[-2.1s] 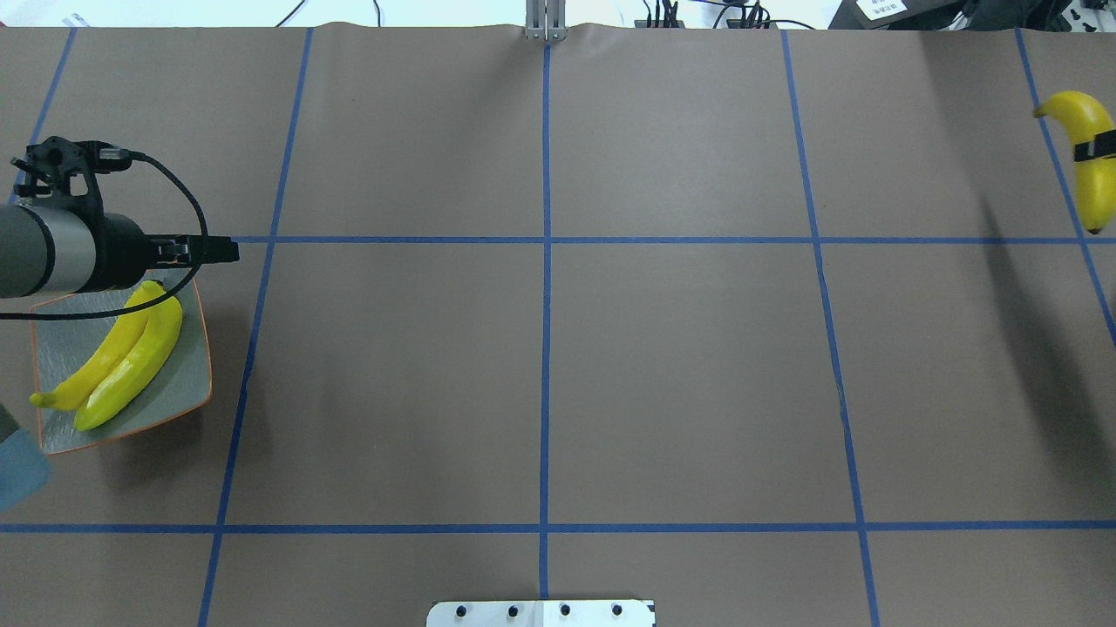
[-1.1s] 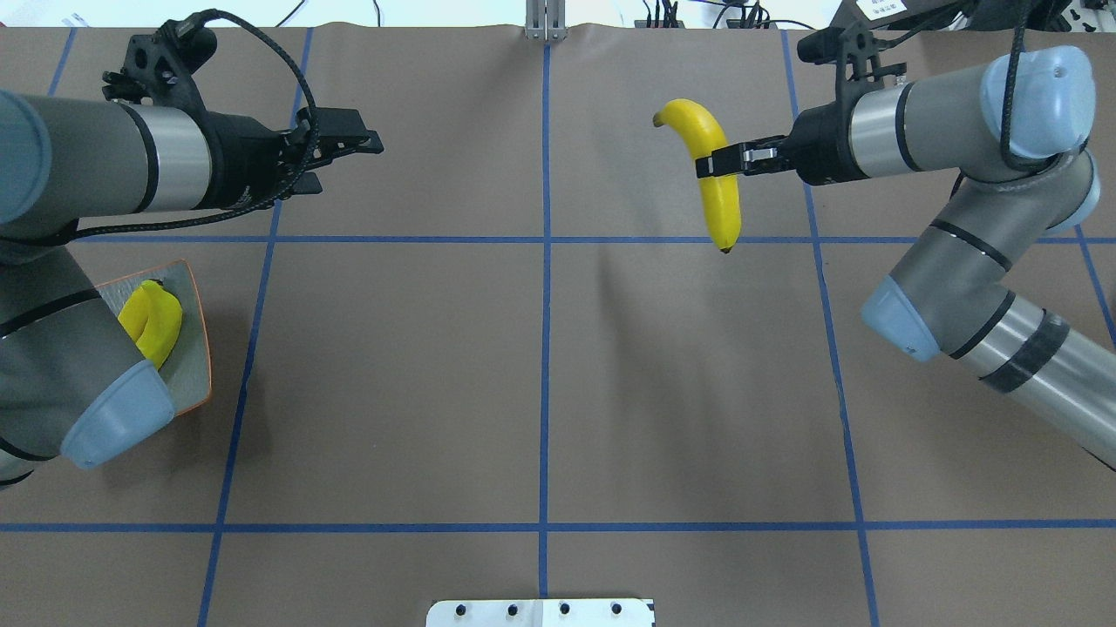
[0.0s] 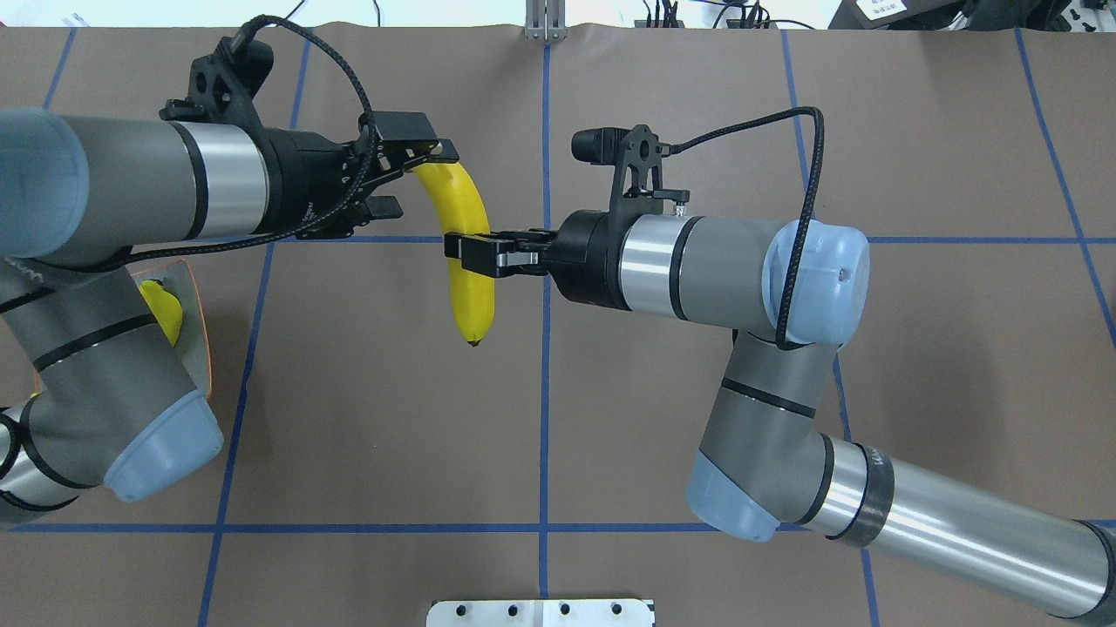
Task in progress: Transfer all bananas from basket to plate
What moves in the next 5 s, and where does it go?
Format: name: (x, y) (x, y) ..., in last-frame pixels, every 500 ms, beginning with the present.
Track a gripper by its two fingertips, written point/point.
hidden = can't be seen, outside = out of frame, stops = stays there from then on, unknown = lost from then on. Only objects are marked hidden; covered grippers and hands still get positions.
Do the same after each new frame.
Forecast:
yellow banana: (462, 244) (453, 258) (452, 261) (425, 286) (299, 308) (169, 325) (160, 328) (151, 332) (141, 359) stops
greenish-yellow banana: (138, 364) (138, 364) (138, 364) (138, 364) (136, 364) (132, 364) (129, 365) (126, 366) (115, 362) stops
robot's left gripper: (401, 203)/(452, 154) (417, 219)/(467, 172) (444, 210)/(468, 189) (427, 230)/(450, 211) (296, 270)/(319, 255) (167, 289)/(197, 284) (129, 296)/(162, 297) (147, 307)/(181, 309) (132, 305)/(198, 311) (149, 289)/(220, 295) (162, 282)/(232, 288)
robot's right gripper: (447, 244)/(477, 241) (433, 255)/(463, 251) (431, 254)/(462, 252) (452, 211)/(517, 213) (596, 140)/(658, 150) (755, 133)/(813, 133) (882, 137)/(939, 124) (897, 143)/(954, 129) (897, 141)/(953, 128) (950, 145)/(1007, 130) outside

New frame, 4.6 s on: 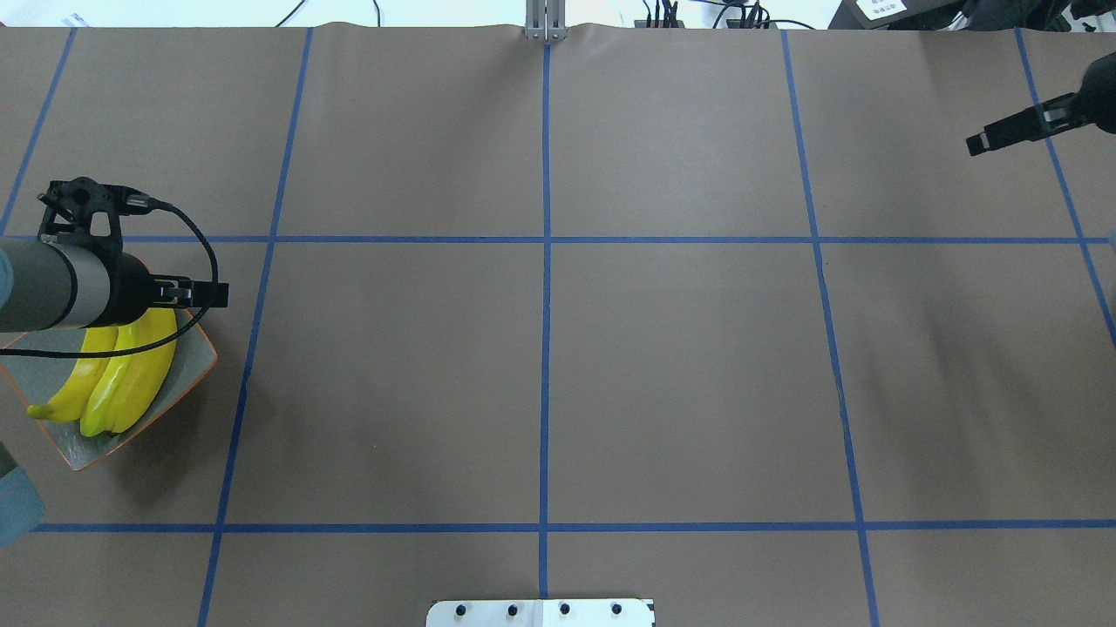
yellow banana: hidden hidden hidden hidden hidden hidden hidden hidden hidden (943, 125) (837, 130)
robot's left gripper: (152, 288)/(223, 294) (163, 281)/(234, 287) (166, 277)/(237, 283) (168, 274)/(239, 280) (169, 273)/(240, 279) (169, 273)/(240, 279) (169, 273)/(240, 279) (171, 273)/(242, 279) (179, 271)/(249, 275) (240, 246)/(308, 238) (319, 212)/(384, 188)
robot's right gripper: (969, 149)/(1025, 132) outside outside outside outside outside outside outside outside (1045, 117)/(1071, 117) (824, 119)/(848, 124)

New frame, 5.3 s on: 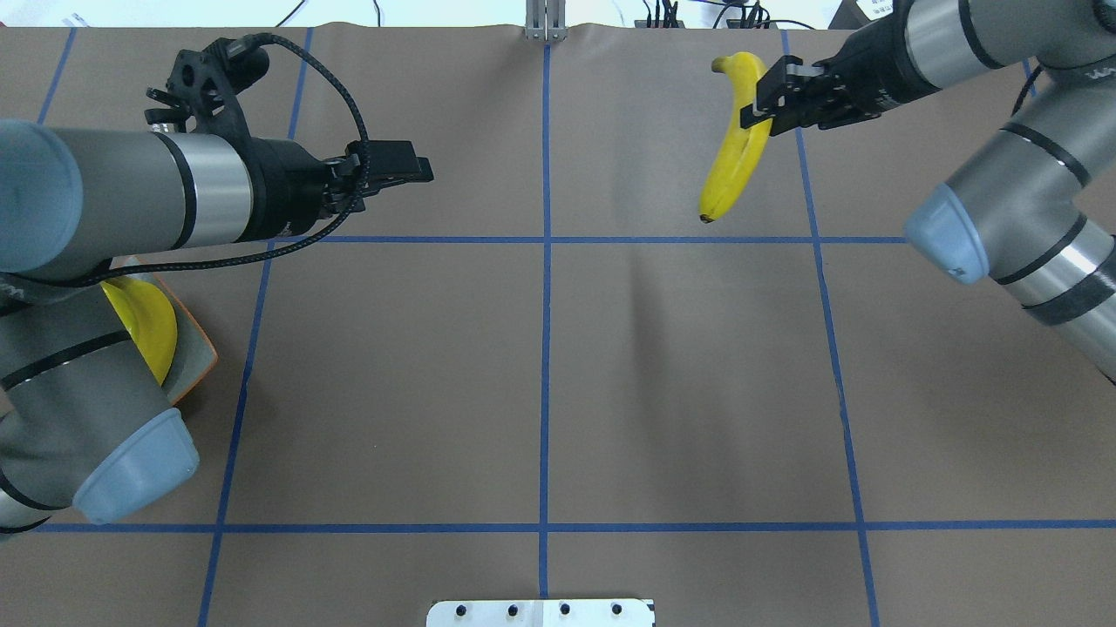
yellow banana: (739, 134) (648, 141) (582, 162) (539, 213) (521, 234) (524, 260) (492, 282) (443, 301) (335, 311) (227, 322) (173, 328)
robot's left gripper: (362, 200)/(425, 173) (444, 243)/(499, 225) (476, 272)/(532, 264) (483, 273)/(540, 265) (494, 279)/(545, 273) (522, 282)/(546, 279) (520, 296)/(543, 292) (441, 325)/(463, 322) (318, 358)/(339, 357) (212, 360)/(236, 365) (157, 351)/(184, 362)
robot's right gripper: (744, 122)/(768, 129) (645, 121)/(671, 130) (585, 143)/(612, 153) (540, 196)/(569, 206) (521, 215)/(551, 224) (510, 226)/(540, 234) (507, 180)/(568, 200) (609, 118)/(673, 148) (748, 120)/(811, 134) (783, 121)/(846, 130) (787, 122)/(851, 132)

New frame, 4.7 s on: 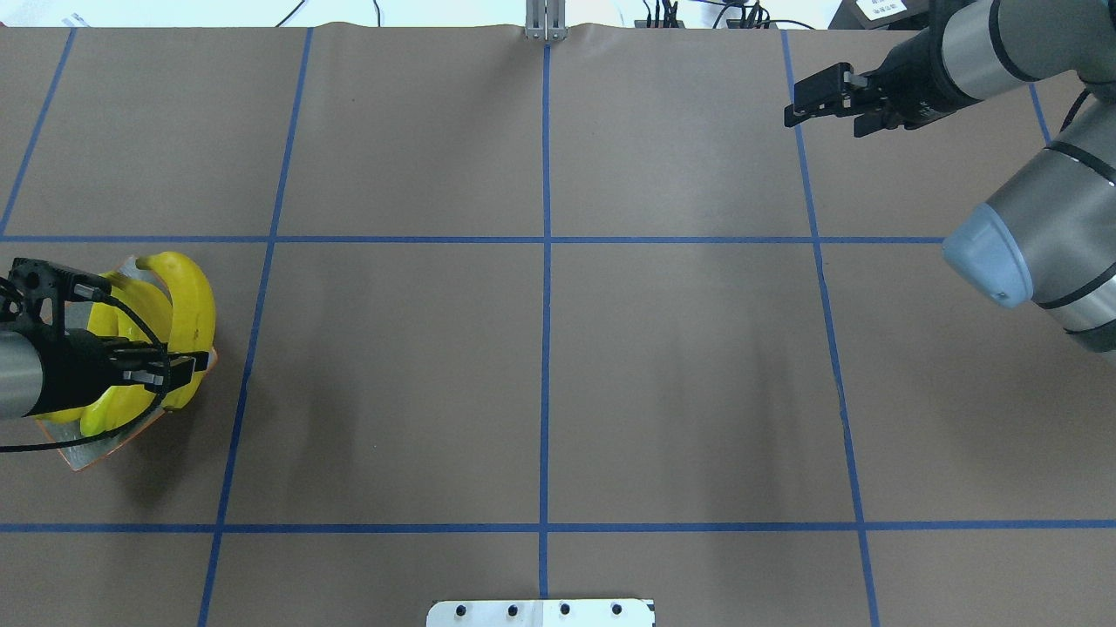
yellow banana: (183, 326) (166, 329) (161, 338) (164, 347) stops
robot's left gripper: (184, 351)/(209, 359) (147, 354)/(173, 367) (133, 353)/(172, 373) (103, 329)/(166, 358) outside outside outside outside outside outside outside
robot's right gripper: (786, 121)/(849, 130) (788, 123)/(851, 132) (791, 125)/(854, 134) (810, 122)/(873, 131) (911, 144)/(976, 141) (1061, 148)/outside outside outside outside outside outside

